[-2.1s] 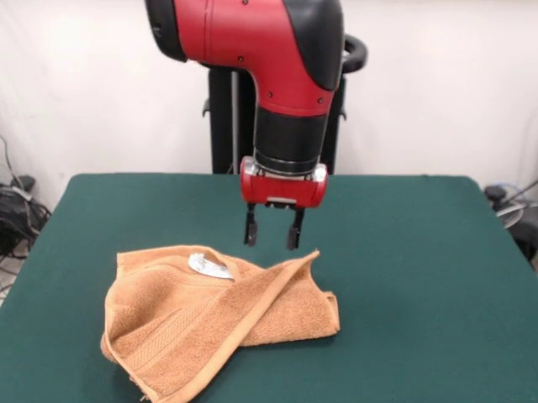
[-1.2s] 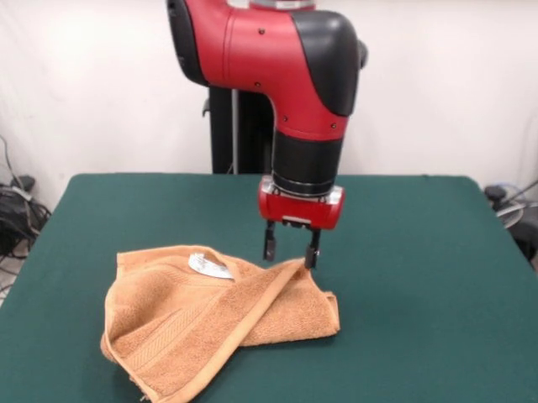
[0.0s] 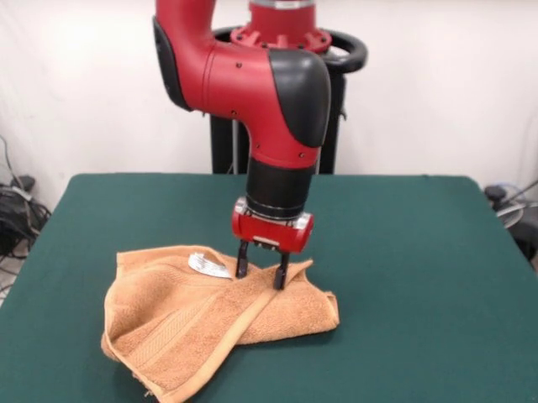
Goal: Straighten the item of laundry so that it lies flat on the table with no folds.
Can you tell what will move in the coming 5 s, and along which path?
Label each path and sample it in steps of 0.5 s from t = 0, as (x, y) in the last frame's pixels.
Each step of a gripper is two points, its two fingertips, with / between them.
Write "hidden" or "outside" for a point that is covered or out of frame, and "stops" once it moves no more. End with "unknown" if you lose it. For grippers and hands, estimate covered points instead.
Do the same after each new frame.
orange towel: (207, 312) (207, 311) (208, 312) (208, 313) (208, 313) (208, 313) (208, 312) (208, 311) (214, 304) (218, 295) (215, 306)
gripper: (276, 285)/(250, 279) (277, 282)/(251, 275) (286, 278)/(260, 272) (308, 273)/(282, 267) (312, 273)/(286, 267) (303, 273)/(277, 267) (290, 271)/(290, 271) (289, 271)/(289, 271) (291, 237)/(291, 237) (292, 202)/(292, 202) (298, 229)/(298, 229)

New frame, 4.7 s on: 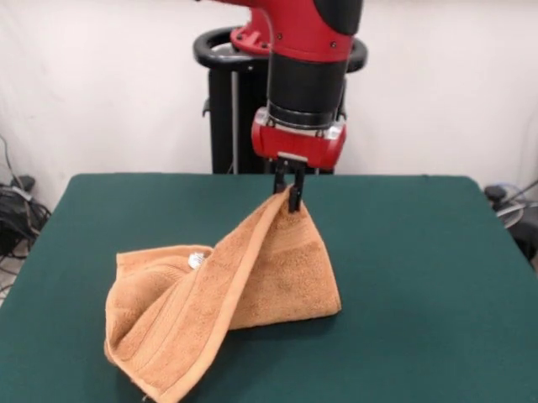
orange towel: (219, 293) (212, 314) (207, 324) (209, 333) (214, 343) (217, 349) (218, 353) stops
gripper: (289, 206)/(289, 206) (306, 246)/(306, 246) (317, 290)/(317, 290) (322, 333)/(322, 333) (340, 378)/(340, 378) outside outside outside (354, 349)/(312, 341) (283, 287)/(243, 278) (257, 268)/(219, 260)

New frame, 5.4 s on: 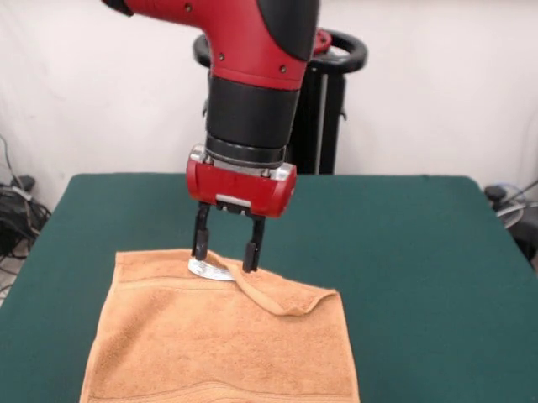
orange towel: (218, 353) (218, 353) (218, 353) (218, 353) (218, 353) (218, 353) (218, 353) (219, 352) (222, 349) (228, 342) (235, 332)
gripper: (247, 265)/(213, 258) (268, 262)/(236, 257) (294, 271)/(263, 268) (310, 288)/(280, 285) (313, 301)/(285, 299) (313, 304)/(285, 302) (298, 305)/(298, 305) (298, 305)/(298, 305) (301, 284)/(301, 284) (311, 239)/(311, 239) (315, 221)/(315, 221)

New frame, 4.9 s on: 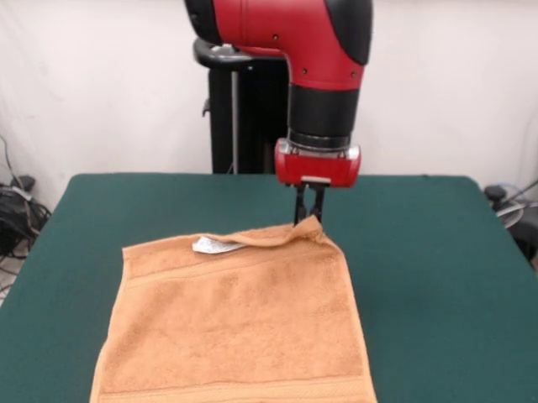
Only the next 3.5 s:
orange towel: (235, 333) (242, 322) (249, 310) (265, 291) (281, 278) (281, 284) stops
gripper: (312, 225)/(312, 225) (316, 218)/(316, 218) (313, 206)/(313, 206) (320, 181)/(320, 181) (331, 167)/(331, 167) (346, 156)/(322, 155) (343, 146)/(318, 145) (336, 151)/(311, 149)

